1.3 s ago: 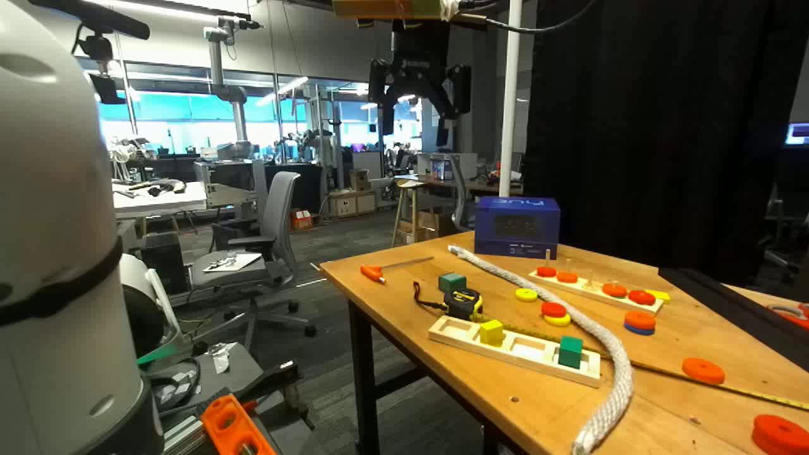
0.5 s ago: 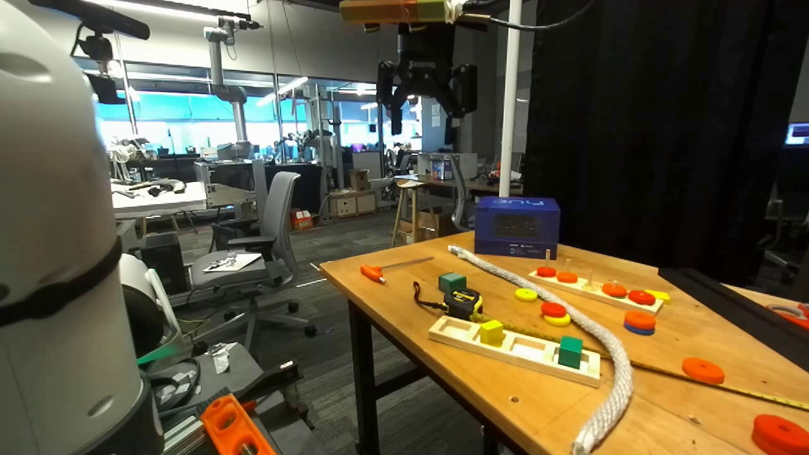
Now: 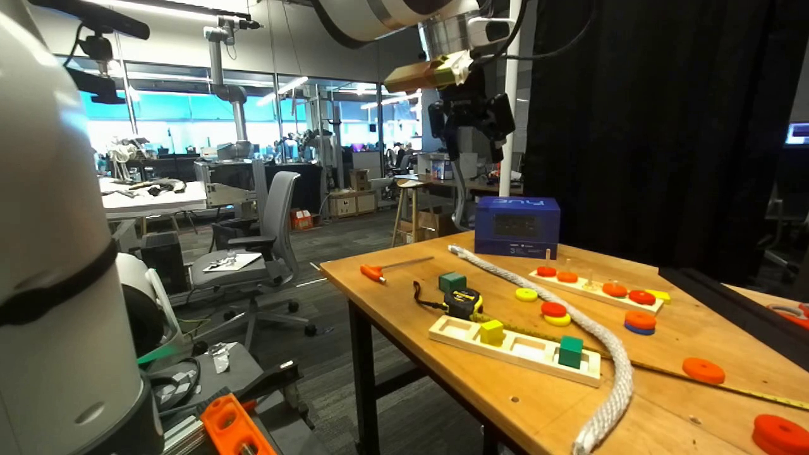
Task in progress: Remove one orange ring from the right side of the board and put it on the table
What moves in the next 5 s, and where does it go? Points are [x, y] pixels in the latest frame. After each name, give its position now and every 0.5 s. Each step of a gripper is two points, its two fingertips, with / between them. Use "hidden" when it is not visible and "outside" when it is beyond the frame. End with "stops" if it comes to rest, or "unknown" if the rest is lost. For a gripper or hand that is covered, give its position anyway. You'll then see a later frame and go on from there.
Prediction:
gripper: [498, 160]/[457, 159] [570, 168]/[531, 173] [560, 174]/[541, 180] [578, 178]/[573, 180] [571, 193]/[584, 188] [573, 205]/[600, 199] [575, 229]/[605, 224] [567, 252]/[595, 247] [572, 259]/[592, 250] [578, 273]/[587, 259] [587, 282]/[587, 266]

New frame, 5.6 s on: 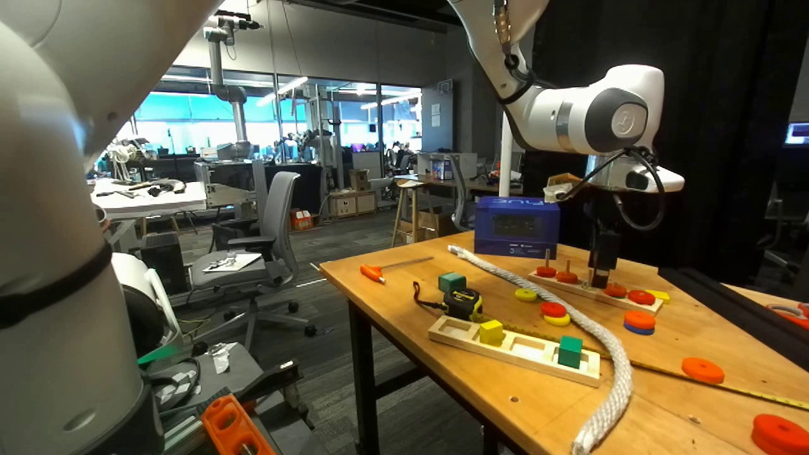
orange ring: [614, 289] [614, 289] [614, 289] [617, 288] [622, 278] [641, 269] [661, 273] [672, 283] [689, 292] [715, 306] [722, 315]
gripper: [600, 287]/[595, 269] [608, 292]/[602, 273] [613, 297]/[607, 281] [615, 295]/[612, 286] [621, 285]/[617, 275] [643, 275]/[638, 265] [663, 278]/[656, 268] [674, 293]/[666, 283] [692, 301]/[684, 290] [718, 315]/[708, 303] [725, 324]/[715, 311]

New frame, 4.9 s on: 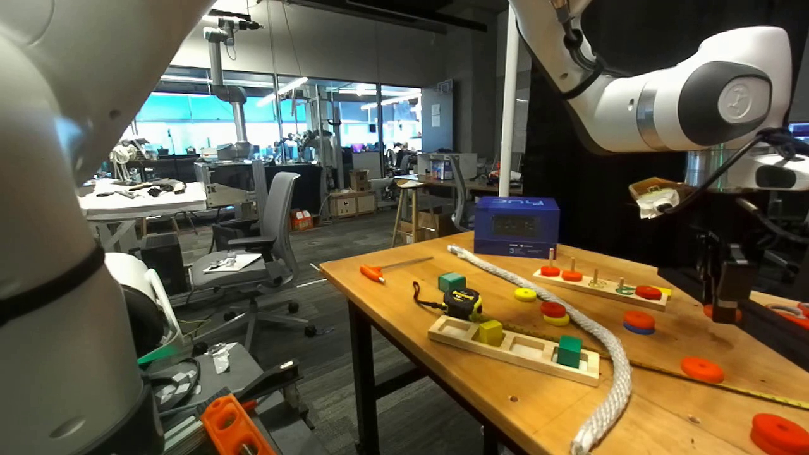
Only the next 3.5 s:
orange ring: [722, 313] [721, 328] [719, 333] stops
gripper: [725, 322]/[715, 309] [725, 332]/[714, 318] [728, 336]/[708, 308] [728, 276]/[695, 258] [691, 143]/[639, 152] outside/[609, 22] outside outside

